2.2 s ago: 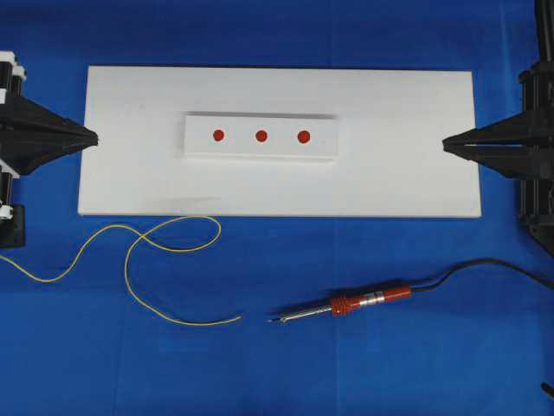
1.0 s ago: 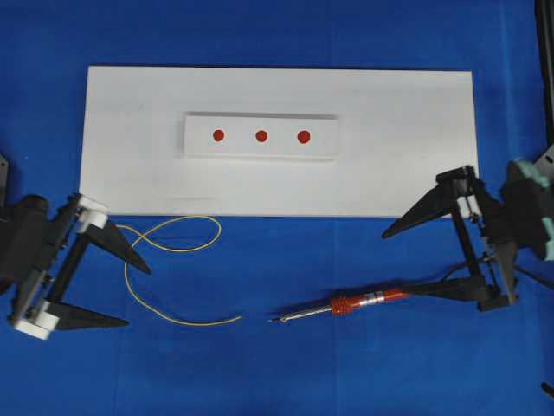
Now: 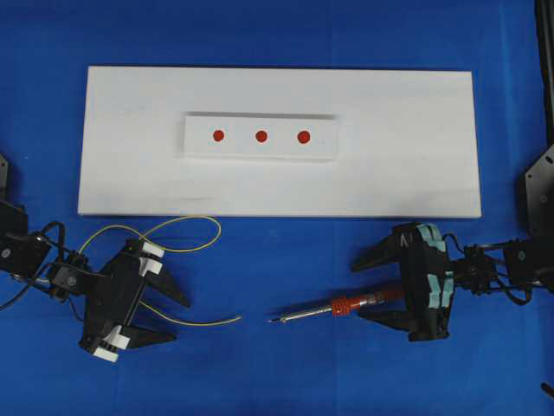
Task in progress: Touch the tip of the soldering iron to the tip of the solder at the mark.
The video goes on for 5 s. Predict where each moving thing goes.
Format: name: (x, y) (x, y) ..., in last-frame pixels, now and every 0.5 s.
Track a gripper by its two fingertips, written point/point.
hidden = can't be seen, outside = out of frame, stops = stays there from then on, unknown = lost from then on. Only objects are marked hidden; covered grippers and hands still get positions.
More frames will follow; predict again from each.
yellow solder wire: (134, 263) (134, 262) (133, 257) (130, 245) (130, 231) (131, 205) (130, 197) (128, 195) stops
red-handled soldering iron: (348, 304) (345, 299) (347, 293) (352, 281) (352, 241) (352, 158) (350, 136) (347, 132) (345, 131) (341, 130) (320, 132)
robot's left gripper: (183, 307)/(166, 344) (176, 319)/(171, 329) (170, 318)/(167, 323) (160, 284)/(158, 290) (173, 252)/(172, 258) (200, 169)/(201, 175) (209, 140)/(209, 146) (202, 142)/(203, 148) (178, 153)/(179, 159) (180, 157)/(181, 162) (177, 158)/(178, 163)
robot's right gripper: (363, 316)/(360, 266) (360, 300)/(360, 293) (361, 298)/(360, 291) (369, 285)/(368, 277) (367, 256)/(366, 248) (363, 159)/(365, 152) (355, 140)/(357, 133) (355, 140)/(357, 134) (355, 140)/(357, 134) (353, 139)/(355, 133) (329, 140)/(331, 133)

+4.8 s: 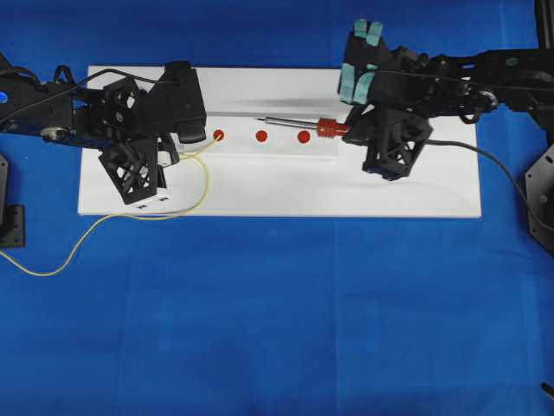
yellow solder wire: (124, 195) (124, 195) (124, 195) (124, 195) (124, 195) (124, 195) (123, 195) (123, 195) (122, 195) (118, 195) (112, 196)
red-handled soldering iron: (335, 129) (306, 133) (295, 134) (295, 136) (294, 137) (294, 137) (294, 137) (294, 137) (294, 137) (306, 135) (321, 133)
robot's left gripper: (179, 157)/(180, 162) (177, 158)/(178, 163) (177, 158)/(178, 163) (177, 158)/(178, 163) (178, 157)/(179, 162) (178, 157)/(179, 162) (178, 157)/(179, 162) (178, 157)/(179, 162) (175, 156)/(176, 161) (153, 149)/(154, 155) (145, 148)/(146, 154)
robot's right gripper: (343, 138)/(345, 132) (312, 143)/(314, 137) (304, 143)/(306, 137) (304, 144)/(306, 137) (304, 145)/(306, 138) (303, 145)/(305, 138) (304, 145)/(305, 138) (303, 145)/(305, 139) (303, 145)/(305, 138) (303, 145)/(305, 138) (307, 140)/(309, 133)

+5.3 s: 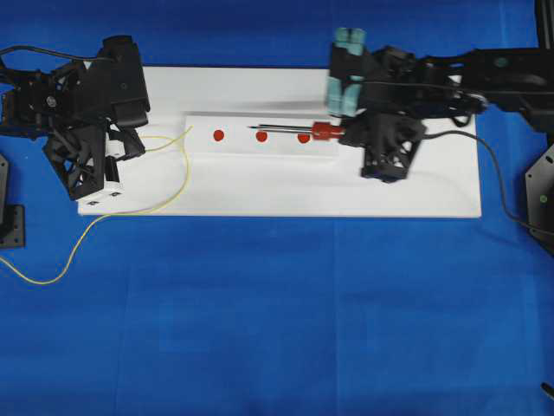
yellow solder wire: (109, 196) (118, 194) (127, 192) (132, 194) stops
red-handled soldering iron: (329, 132) (339, 132) (350, 133) (353, 135) (352, 135) (347, 136) (340, 138) (337, 139) stops
robot's left gripper: (144, 148)/(145, 154) (151, 148)/(152, 154) (203, 148)/(204, 154) (230, 154)/(231, 160) (229, 155)/(230, 160) stops
robot's right gripper: (340, 140)/(342, 133) (362, 142)/(363, 135) (362, 142)/(363, 135) (365, 143)/(367, 136) (364, 144)/(366, 138) (364, 144)/(365, 138) (353, 146)/(354, 140) (346, 147)/(348, 141) stops

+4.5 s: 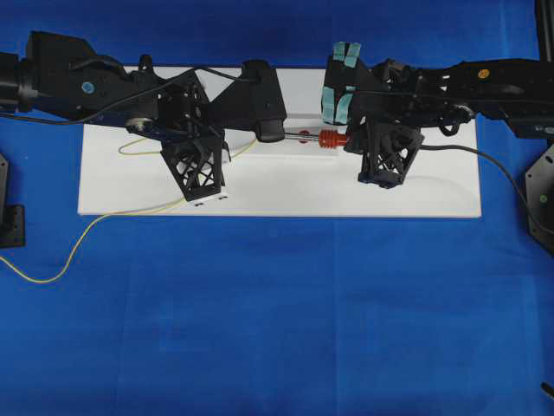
yellow solder wire: (133, 194) (133, 194) (133, 194) (133, 194) (133, 194) (128, 192) (126, 192) (126, 191) (135, 192) (145, 193) (147, 193)
red-handled soldering iron: (335, 140) (335, 140) (335, 140) (335, 140) (335, 140) (335, 140) (359, 139) (391, 135) (399, 133) (394, 134) (388, 136)
robot's left gripper: (226, 157)/(227, 162) (226, 157)/(227, 162) (226, 157)/(227, 162) (226, 157)/(228, 162) (226, 157)/(227, 162) (208, 146)/(209, 152) (199, 142)/(200, 148) (199, 143)/(200, 149) (231, 143)/(232, 149) (270, 157)/(271, 162) (273, 158)/(274, 164)
robot's right gripper: (346, 147)/(348, 141) (347, 148)/(348, 141) (347, 148)/(349, 141) (347, 148)/(348, 141) (347, 148)/(349, 141) (347, 148)/(349, 141) (353, 145)/(355, 138) (412, 145)/(414, 138) (409, 142)/(411, 136) stops

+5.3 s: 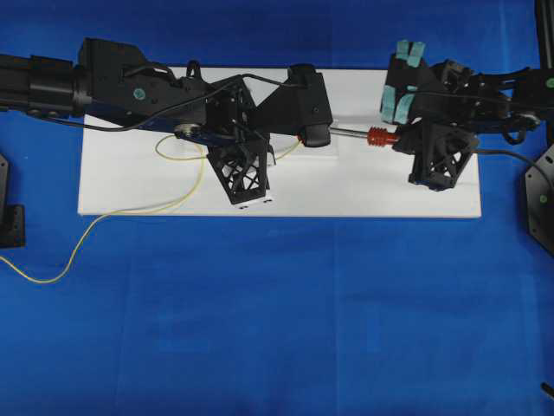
yellow solder wire: (149, 193) (149, 193) (149, 192) (149, 192) (149, 192) (149, 192) (148, 192) (142, 191) (135, 190) (127, 189) (128, 215)
red-handled soldering iron: (384, 138) (381, 142) (381, 143) (381, 143) (381, 143) (381, 143) (381, 143) (389, 140) (400, 135) (411, 131) (394, 192)
robot's left gripper: (272, 159)/(273, 164) (271, 159)/(272, 164) (271, 155)/(272, 161) (271, 155)/(272, 161) (271, 155)/(272, 160) (271, 155)/(272, 160) (271, 155)/(272, 160) (234, 133)/(235, 138) (215, 130)/(216, 136) (202, 131)/(203, 136) (185, 214)/(185, 220)
robot's right gripper: (396, 147)/(398, 140) (393, 151)/(395, 145) (393, 152)/(395, 145) (393, 152)/(395, 146) (393, 153)/(395, 146) (393, 152)/(395, 146) (393, 152)/(395, 146) (393, 152)/(395, 146) (395, 147)/(397, 140) (425, 142)/(427, 135) (408, 204)/(409, 196)

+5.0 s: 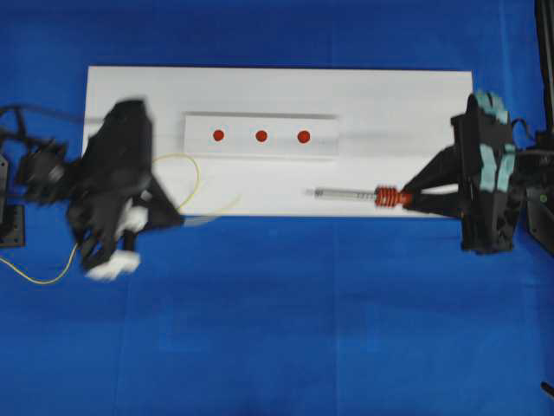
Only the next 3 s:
yellow solder wire: (128, 218) (127, 261) (126, 264) stops
red-handled soldering iron: (393, 198) (361, 284) (342, 314) stops
robot's left gripper: (181, 224)/(181, 230) (160, 312)/(159, 318) (166, 323)/(165, 329) (174, 302)/(160, 354) (164, 239)/(151, 293) (119, 136)/(115, 193) (83, 140)/(79, 194)
robot's right gripper: (407, 211)/(408, 203) (378, 288)/(377, 281) (359, 321)/(358, 314) (361, 341)/(355, 296) (373, 279)/(365, 222) (436, 173)/(439, 114) (446, 189)/(447, 135)

